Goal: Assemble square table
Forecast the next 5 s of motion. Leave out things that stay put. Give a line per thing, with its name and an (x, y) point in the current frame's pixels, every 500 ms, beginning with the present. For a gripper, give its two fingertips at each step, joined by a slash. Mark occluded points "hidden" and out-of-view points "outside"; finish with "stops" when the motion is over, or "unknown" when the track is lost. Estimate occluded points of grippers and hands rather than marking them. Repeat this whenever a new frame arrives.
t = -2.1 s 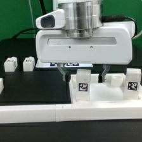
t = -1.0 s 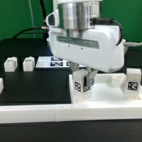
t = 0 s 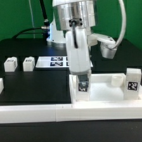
gripper: (85, 80)/(84, 86) (76, 81)/(93, 87) (72, 83)/(99, 85) (78, 83)/(91, 85) (79, 82)/(87, 85) (86, 81)/(85, 85) (84, 82)/(81, 86) (90, 72)/(86, 81) (91, 67)/(90, 75) (91, 68)/(93, 76) (87, 66)/(100, 72)

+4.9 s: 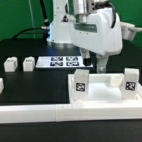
white square tabletop: (104, 92) (104, 92) (104, 92) (104, 92) (104, 92) (104, 92) (105, 92) (105, 92) (96, 89) (81, 85) (73, 83)
white tagged table leg: (81, 86) (81, 86) (81, 86) (81, 86) (81, 86) (82, 86) (82, 86) (82, 86) (77, 84) (72, 80) (76, 78)
white tagged table leg: (130, 85) (130, 85) (130, 85) (130, 85) (130, 85) (131, 85) (131, 85) (131, 85) (124, 81) (110, 74) (103, 67)
gripper: (88, 66)/(99, 72) (77, 69)/(102, 71) (75, 69)/(103, 70) (53, 79)/(79, 78) (56, 91)/(81, 91) (62, 91)/(80, 91) (70, 91)/(72, 91) (70, 91)/(72, 91) (62, 90)/(64, 89) (51, 89)/(53, 89) (48, 91)/(50, 91)

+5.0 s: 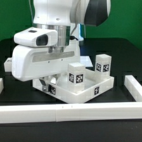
white square tabletop: (73, 83) (70, 82) (67, 82) (62, 83) (57, 84) (56, 85) (56, 87) (56, 89) (71, 89) (76, 91) (77, 93)
white tagged table leg: (76, 78) (81, 77) (85, 76) (83, 74) (82, 72) (81, 70) (82, 68) (82, 67) (90, 67) (93, 68) (94, 69)
white tagged table leg: (103, 67) (97, 65) (92, 62) (75, 61) (59, 59) (52, 61) (47, 63) (41, 65) (50, 66) (53, 67) (54, 69)
gripper: (48, 91)/(50, 91) (51, 91)/(52, 90) (55, 94)/(55, 93) (58, 95)/(57, 94) (63, 95)/(62, 95) (81, 95)/(79, 95) (89, 95)/(87, 95) (88, 94)/(86, 93) (100, 95)/(98, 95) (107, 95)/(105, 95) (108, 96)/(106, 96)

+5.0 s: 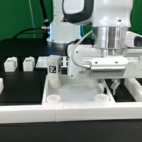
white square tabletop: (77, 93) (82, 91) (88, 90) (90, 89) (94, 89) (97, 90) (97, 92) stops
white tagged table leg: (94, 69) (99, 68) (104, 68) (105, 67) (109, 67) (111, 67) stops
white tagged table leg: (54, 69) (59, 68) (64, 66) (66, 66) (69, 66) (72, 67) stops
gripper: (108, 96)/(106, 96) (114, 95)/(111, 96) (121, 95)/(118, 95) (120, 94)/(118, 94) (120, 94)/(117, 94) (128, 93)/(125, 93) (126, 94)/(114, 92) (127, 95)/(103, 92) (129, 91)/(104, 87) (109, 63)/(81, 55) (96, 64)/(69, 55)

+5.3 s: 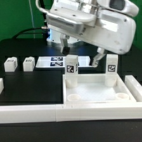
gripper: (92, 65)/(68, 56) (58, 50)/(45, 41) (54, 49)/(49, 41) (33, 51)/(38, 44) (25, 53)/(38, 47) (14, 54)/(34, 51) (13, 55)/(35, 54) (16, 57)/(36, 55) (19, 58)/(39, 56) (19, 63)/(39, 60) (19, 64)/(38, 61)

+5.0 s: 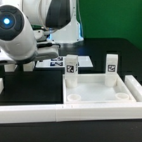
white tagged table leg: (29, 64) (29, 64) (31, 64) (32, 54) (33, 43) (35, 40) (54, 36) (73, 34) (89, 41) (128, 53) (127, 53)
gripper: (19, 64)/(38, 61) (20, 65)/(38, 62) (26, 65)/(34, 63) (27, 65)/(35, 63) (27, 44)/(37, 42) (27, 42)/(36, 40) (43, 28)/(56, 27) (66, 27)/(79, 27) (71, 33)/(84, 33) (120, 45)/(133, 44) (115, 49)/(128, 48)

